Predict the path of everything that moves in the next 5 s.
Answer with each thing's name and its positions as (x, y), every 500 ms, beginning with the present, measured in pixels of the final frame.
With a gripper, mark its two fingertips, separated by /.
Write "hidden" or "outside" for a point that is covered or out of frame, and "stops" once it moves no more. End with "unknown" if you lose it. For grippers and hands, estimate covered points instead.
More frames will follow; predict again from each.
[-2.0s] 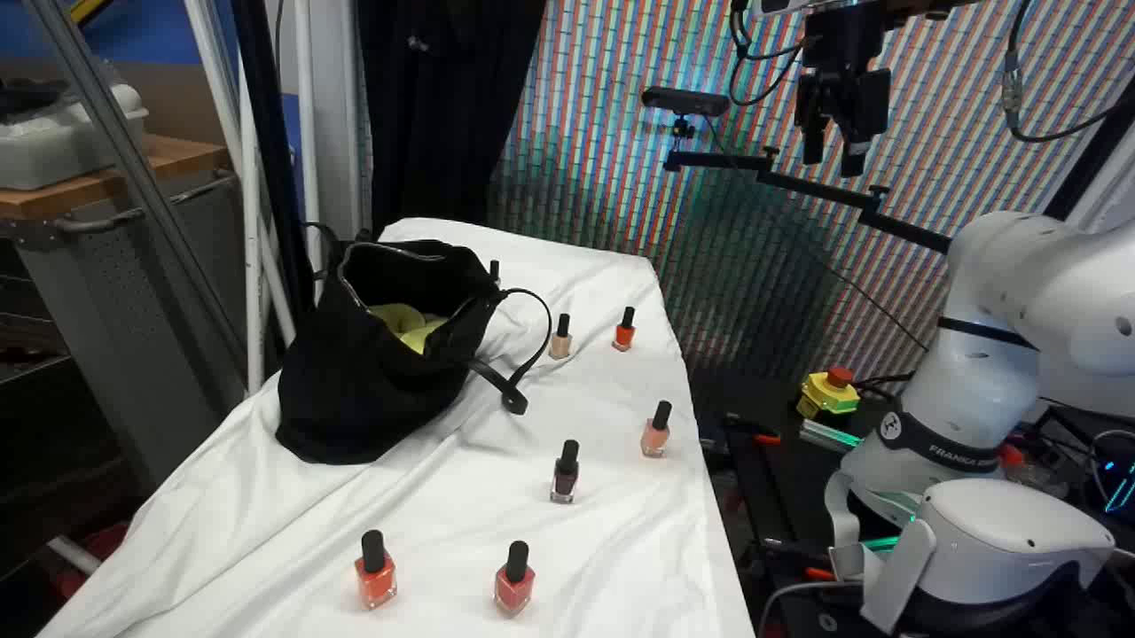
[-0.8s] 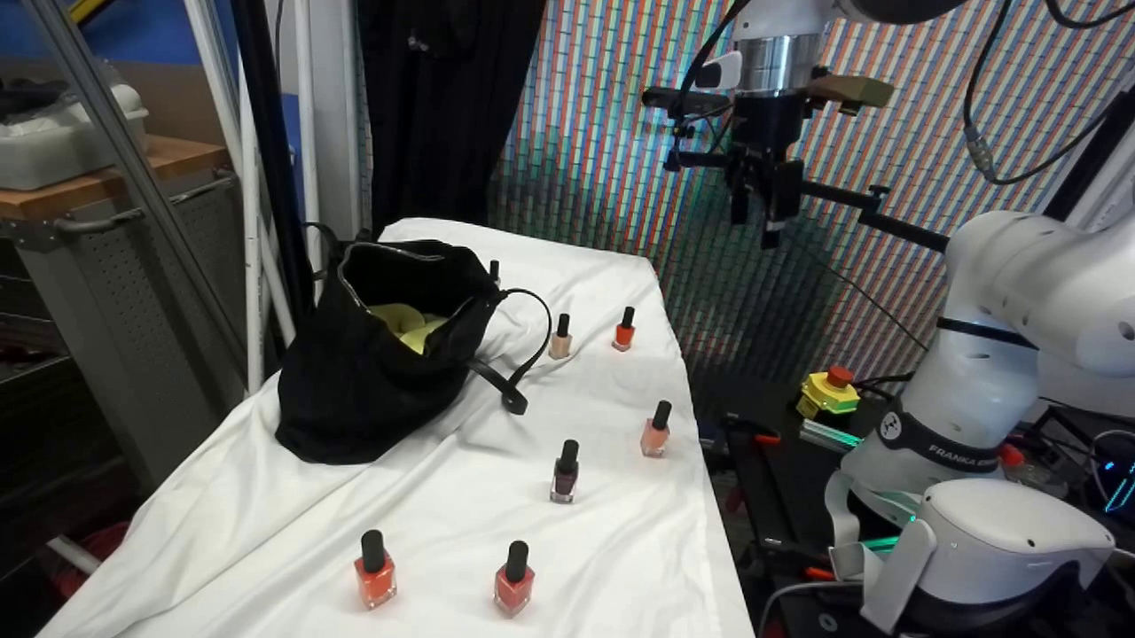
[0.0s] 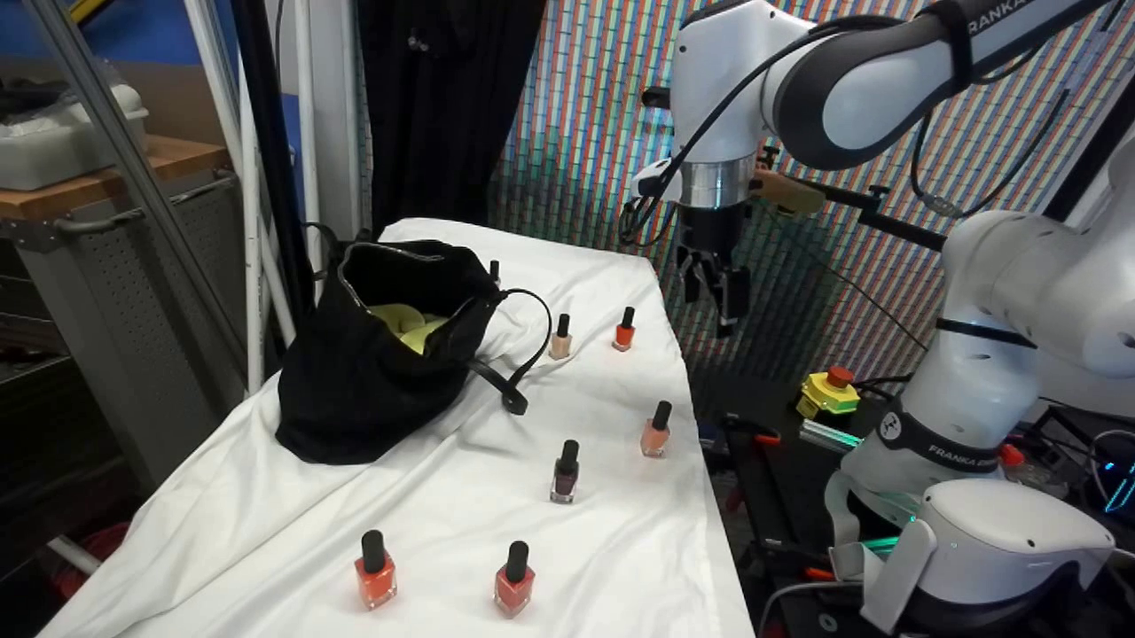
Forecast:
pink nail polish bottle: (656, 431) (656, 431) (656, 431) (656, 431) (656, 431) (656, 431) (656, 431) (656, 431) (652, 429) (649, 427) (637, 402)
gripper: (690, 300)/(720, 334) (677, 331)/(709, 366) (669, 364)/(702, 400) (668, 390)/(703, 428) (654, 406)/(689, 447) (646, 417)/(680, 460) (638, 414)/(671, 458) (633, 411)/(665, 455) (638, 424)/(658, 452) (642, 430)/(655, 449) (636, 411)/(648, 430)

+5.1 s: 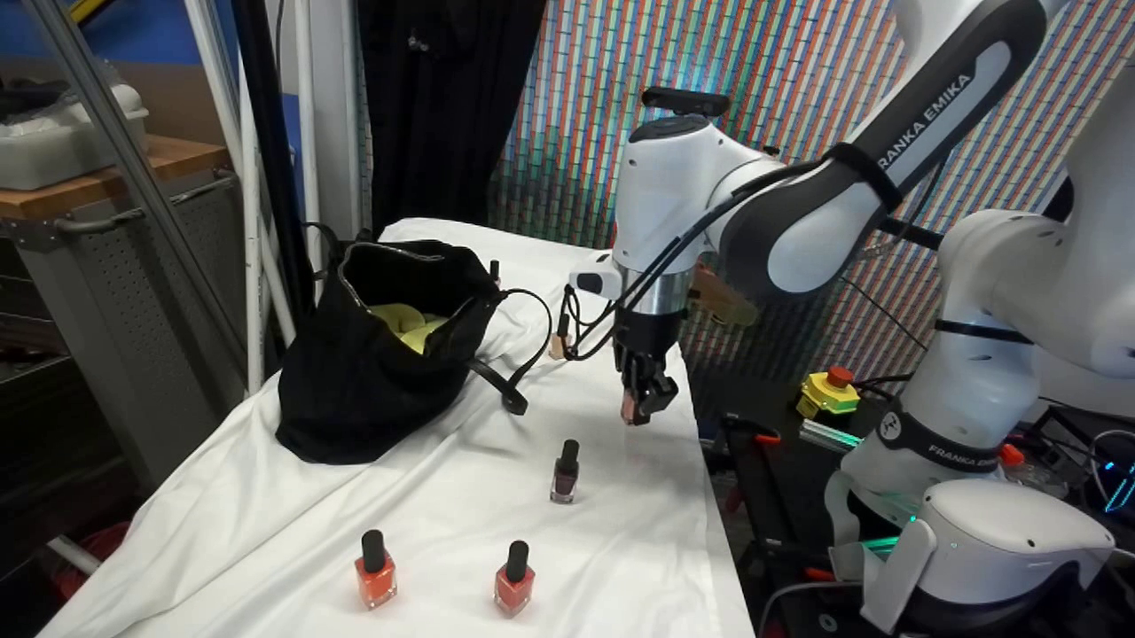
pink nail polish bottle: (635, 399) (580, 336) (508, 279) (440, 280) (417, 340) stops
gripper: (630, 405)/(642, 424) (577, 341)/(584, 359) (511, 279)/(513, 296) (436, 269)/(433, 285) (407, 258)/(395, 288) (450, 220)/(435, 252) (503, 191)/(487, 214) (533, 194)/(513, 209) (532, 220)/(515, 236) (529, 243)/(521, 261) (523, 257)/(522, 278)

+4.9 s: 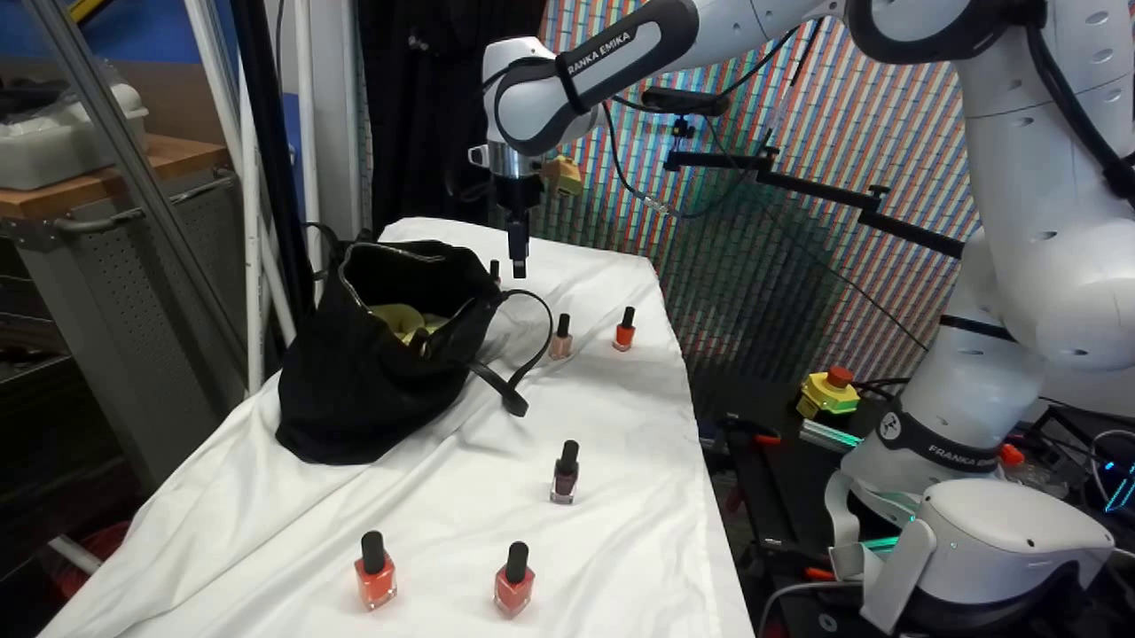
dark nail polish bottle: (493, 278) (493, 278) (493, 278) (493, 278) (493, 278) (493, 278) (493, 278) (493, 278) (493, 278) (499, 271) (502, 241)
gripper: (524, 256)/(522, 277) (513, 266)/(515, 287) (507, 270)/(510, 290) (501, 275)/(505, 296) (499, 278)/(502, 299) (500, 281)/(504, 301) (498, 281)/(502, 302) (498, 289)/(501, 302) (499, 292)/(500, 301) (504, 281)/(505, 290) (508, 244)/(508, 255)

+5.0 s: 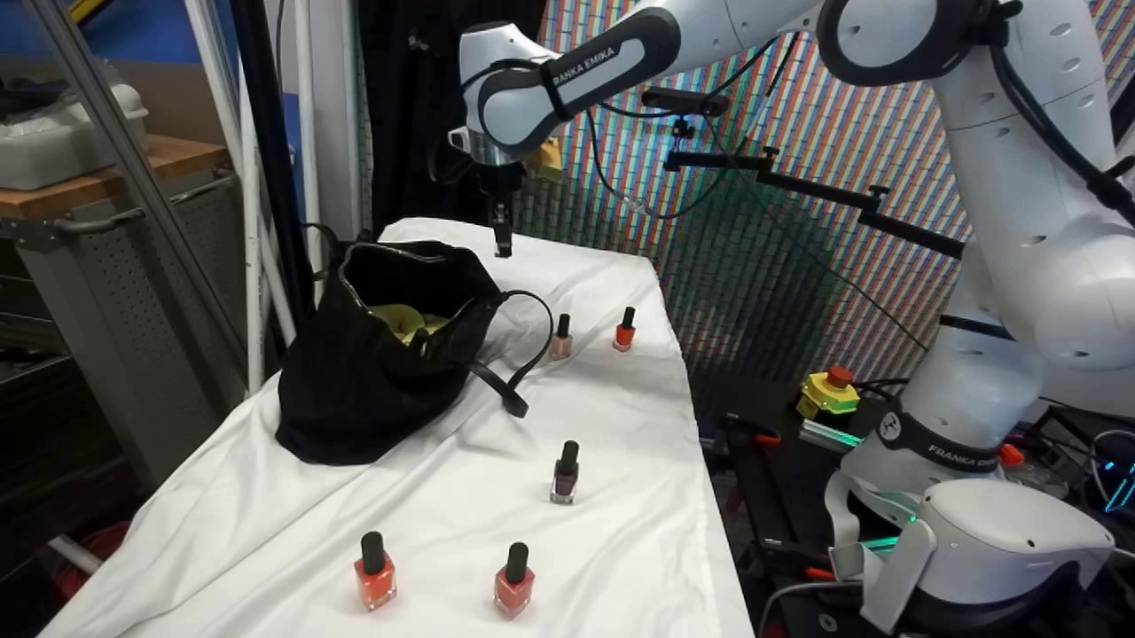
dark nail polish bottle: (502, 241) (491, 228) (467, 247) (455, 277) (442, 308) (434, 328) stops
gripper: (508, 244)/(508, 255) (499, 230)/(499, 242) (463, 251)/(463, 265) (423, 264)/(420, 279) (429, 257)/(424, 283) (474, 243)/(471, 275) (546, 245)/(548, 273) (578, 266)/(579, 294) (576, 287)/(569, 315) (570, 303)/(558, 331) (570, 314)/(556, 341)

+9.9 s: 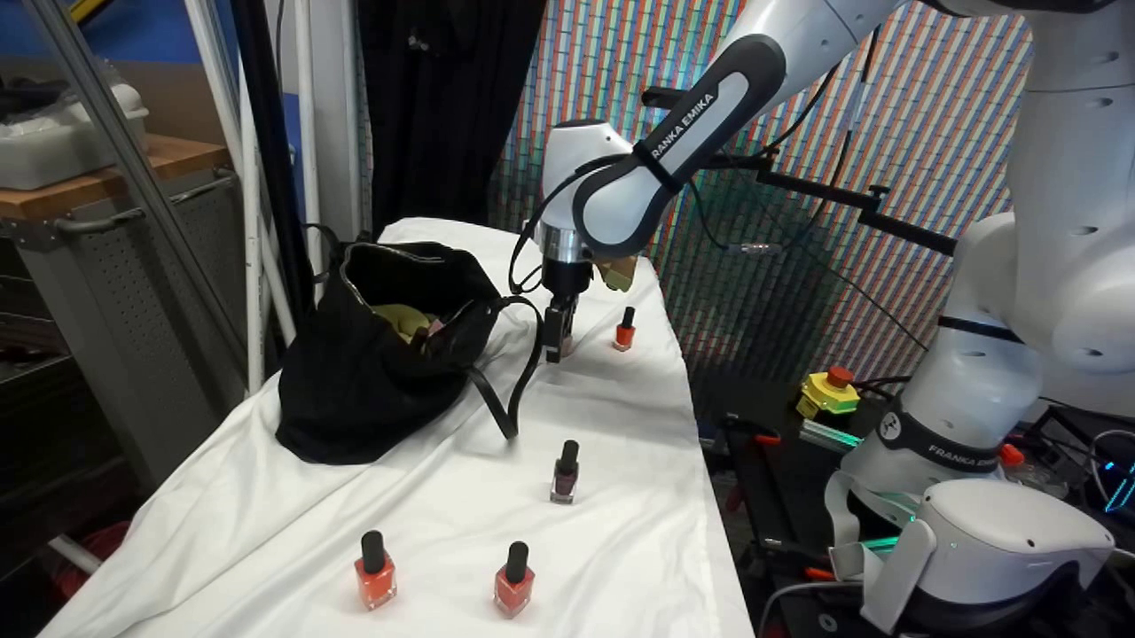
beige nail polish bottle: (560, 339) (560, 339) (560, 339) (564, 334) (567, 313) (545, 279) (504, 270) (465, 286) (433, 316) hidden hidden
gripper: (565, 333)/(554, 360) (564, 336)/(555, 361) (562, 345)/(557, 359) (567, 344)/(564, 359) (571, 319)/(569, 335) (548, 280)/(547, 297) (498, 263)/(498, 282) (452, 260)/(450, 280) (433, 256)/(429, 285) (458, 246)/(455, 284) (483, 227)/(485, 263)

